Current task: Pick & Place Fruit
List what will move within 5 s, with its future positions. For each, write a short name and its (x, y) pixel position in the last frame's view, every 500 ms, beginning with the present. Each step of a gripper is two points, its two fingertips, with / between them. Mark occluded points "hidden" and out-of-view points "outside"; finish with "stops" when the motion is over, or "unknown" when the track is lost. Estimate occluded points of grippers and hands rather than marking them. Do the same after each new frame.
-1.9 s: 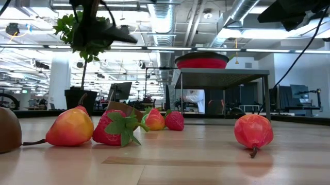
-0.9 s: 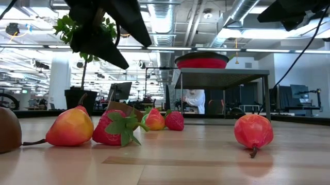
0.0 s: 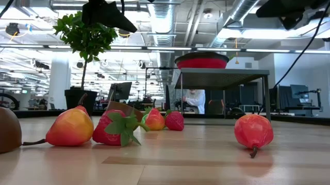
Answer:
robot's left gripper: (137, 30)/(153, 1) (137, 30)/outside (140, 25)/outside (118, 69)/(137, 39) (125, 64)/(143, 33) (138, 16)/outside (150, 30)/outside (132, 67)/(149, 36) (109, 95)/(126, 69) (114, 96)/(133, 73) (126, 91)/(146, 65)

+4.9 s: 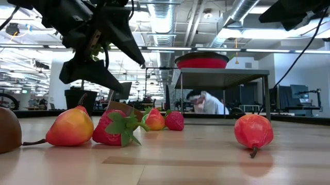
robot's left gripper: (124, 89)/(144, 64) (153, 50)/(172, 15) (176, 22)/outside (133, 69)/(158, 47) (116, 90)/(137, 76) (122, 88)/(143, 72) (124, 87)/(146, 72) (128, 86)/(150, 68) (132, 83)/(156, 64) (116, 104)/(141, 87) (118, 114)/(142, 99)

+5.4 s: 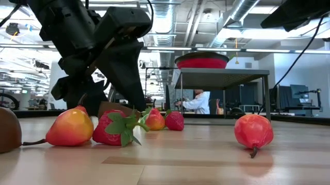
brown kiwi half: (118, 115) (106, 114) (96, 113) (99, 103) (116, 87) (82, 109) (59, 111) (45, 112) (24, 113) stops
red pear: (76, 121) (72, 122) (69, 122) (65, 122) stops
robot's left gripper: (118, 123)/(143, 109) (111, 132)/(135, 120) (112, 132)/(129, 125) (116, 131)/(125, 127) (139, 86)/(146, 81) (141, 94)/(147, 89) (144, 76)/(150, 70) (114, 49)/(120, 42) (53, 60)/(60, 54) (45, 59)/(53, 54) (23, 75)/(33, 69)

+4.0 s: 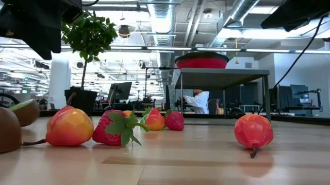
brown kiwi half: (24, 113) (25, 113) (25, 113) (26, 114) (25, 114) (24, 114) (22, 114) (20, 114) (21, 114) (21, 113) (27, 101)
robot's left gripper: (53, 60)/(60, 54) (45, 59)/(53, 54) (23, 75)/(33, 69) outside/(16, 99) outside/(28, 96) (4, 123)/(42, 112) (6, 126)/(42, 116) (12, 125)/(39, 117) (13, 125)/(39, 117) (14, 125)/(39, 116) (13, 122)/(39, 113)

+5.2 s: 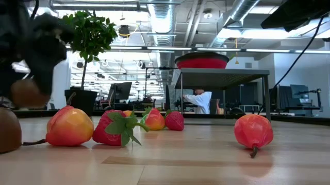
brown kiwi half: (30, 94) (76, 54) (122, 15) (149, 10) (172, 21) (191, 40) (190, 61) (199, 61) (199, 60) (201, 61) (198, 61)
robot's left gripper: (25, 107)/(48, 95) (100, 33)/(109, 8) (131, 15)/outside (147, 18)/(153, 2) (173, 27)/(180, 14) (187, 34)/(195, 23) (190, 23)/(193, 16) outside outside (167, 18)/(168, 18) (152, 16)/(152, 15)
robot's right gripper: (263, 26)/(263, 26) (263, 28)/(263, 28) (253, 33)/(253, 33) (238, 42)/(238, 42) (239, 35)/(239, 35) (239, 35)/(239, 35) (242, 37)/(242, 37) (251, 30)/(251, 30) stops

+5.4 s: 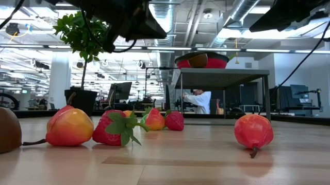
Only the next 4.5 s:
robot's left gripper: (166, 35)/(166, 35) (168, 44)/(168, 44) (171, 43)/(171, 42) (178, 51)/(183, 46) (175, 60)/(193, 40) (175, 61)/(194, 40) (176, 57)/(193, 42) (175, 57)/(192, 47) (180, 63)/(196, 54) (182, 62)/(198, 53)

